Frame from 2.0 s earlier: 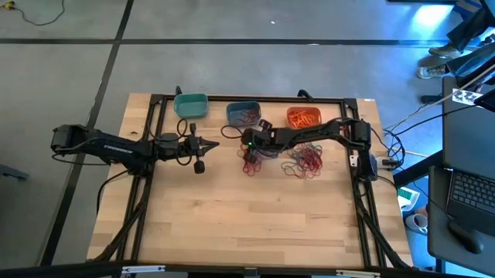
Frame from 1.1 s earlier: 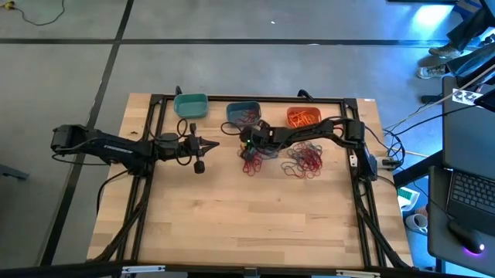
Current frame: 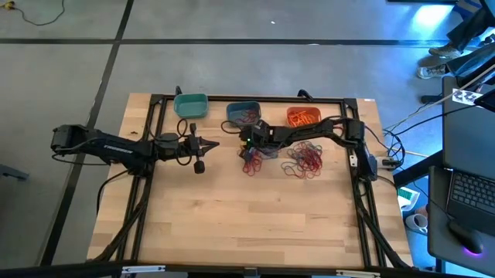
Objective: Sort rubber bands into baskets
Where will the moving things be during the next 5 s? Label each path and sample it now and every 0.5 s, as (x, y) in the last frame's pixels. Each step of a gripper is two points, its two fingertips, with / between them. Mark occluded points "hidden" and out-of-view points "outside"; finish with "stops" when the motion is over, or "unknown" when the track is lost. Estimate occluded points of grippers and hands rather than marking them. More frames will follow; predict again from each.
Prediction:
robot's right gripper: (244, 143)/(247, 138) (245, 141)/(246, 139) (244, 135)/(244, 135) (240, 146)/(240, 145) (241, 151)/(242, 148) (243, 155)/(245, 145) (245, 149)/(247, 141) (245, 146)/(245, 145) (247, 148)/(248, 145) (249, 154)/(250, 147) (249, 145)/(249, 145)

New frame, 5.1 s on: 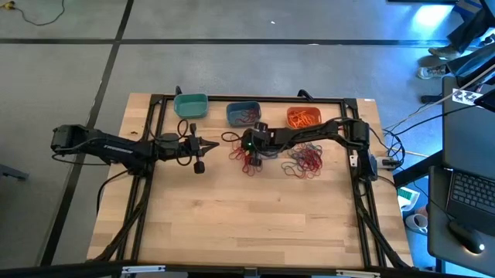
red rubber band: (247, 155) (245, 142) (243, 129) (242, 121) stops
robot's right gripper: (250, 144)/(250, 143) (248, 126)/(248, 125) (249, 103)/(249, 102) (245, 102)/(245, 102) (249, 121)/(253, 114) (248, 152)/(249, 144) (247, 150)/(249, 141) (248, 146)/(248, 145) (248, 140)/(249, 140) (246, 147)/(247, 143) (248, 145)/(249, 143)

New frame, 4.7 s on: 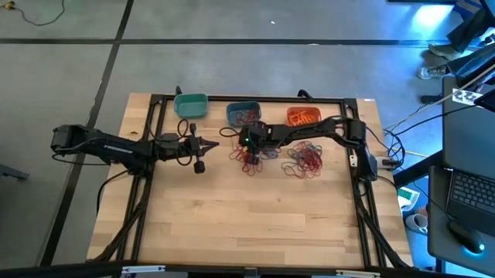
red rubber band: (247, 163) (247, 163) (247, 155) (245, 138) (242, 124) (243, 118) stops
robot's right gripper: (247, 146)/(248, 141) (249, 143)/(249, 142) (250, 132)/(250, 132) (247, 112)/(247, 111) (243, 106)/(243, 106) (246, 115)/(248, 109) (250, 138)/(251, 131) (253, 134)/(250, 127) (252, 130)/(248, 125) (249, 129)/(248, 128) (246, 116)/(246, 116)

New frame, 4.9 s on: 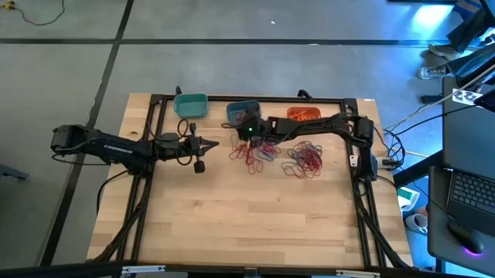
red rubber band: (237, 154) (237, 154) (237, 154) (237, 154) (237, 154) (237, 154) hidden (241, 147) (239, 133) (239, 125) (239, 121)
red rubber band: (235, 144) (235, 144) (235, 144) hidden hidden hidden hidden hidden (239, 130) (239, 133) (240, 135)
robot's right gripper: (245, 120)/(245, 119) (249, 109)/(250, 106) (237, 137)/(239, 126) (236, 150)/(237, 140) (235, 154)/(236, 145) (237, 152)/(237, 149) (237, 145)/(237, 145) (236, 129)/(236, 129) (241, 108)/(241, 108) (239, 96)/(239, 96) (243, 102)/(243, 102)

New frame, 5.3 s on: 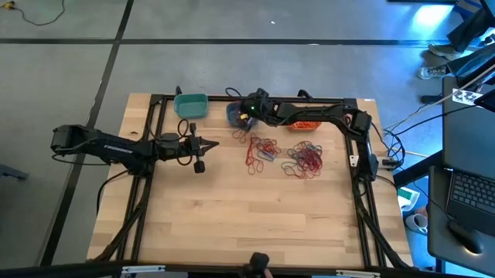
red rubber band: (240, 135) (240, 135) (240, 135) (240, 135) (240, 135) (237, 137) (238, 120) (243, 118) stops
robot's right gripper: (243, 107)/(244, 105) (244, 131)/(247, 122) (242, 147)/(245, 138) (243, 143)/(244, 140) (242, 145)/(242, 145) (239, 135)/(239, 135) (245, 108)/(245, 108) (248, 105)/(249, 103) (253, 141)/(255, 132) (250, 167)/(250, 158) (248, 168)/(249, 159)

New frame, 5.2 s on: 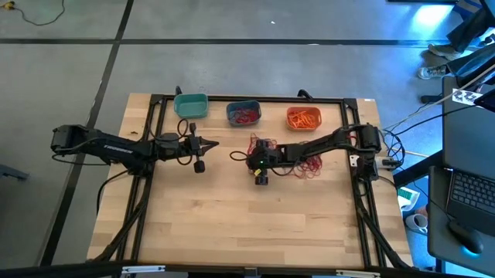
red rubber band: (251, 151) (251, 151) (250, 153) (252, 144) (254, 133) (247, 121) (246, 118) stops
robot's right gripper: (250, 167)/(250, 160) (250, 160)/(250, 159) (249, 147)/(249, 147) (247, 120)/(247, 120) (250, 107)/(250, 107) (250, 94)/(250, 94) (251, 99)/(252, 97) (247, 130)/(249, 121) (247, 132)/(246, 126) (249, 125)/(248, 121) (248, 123)/(248, 123)

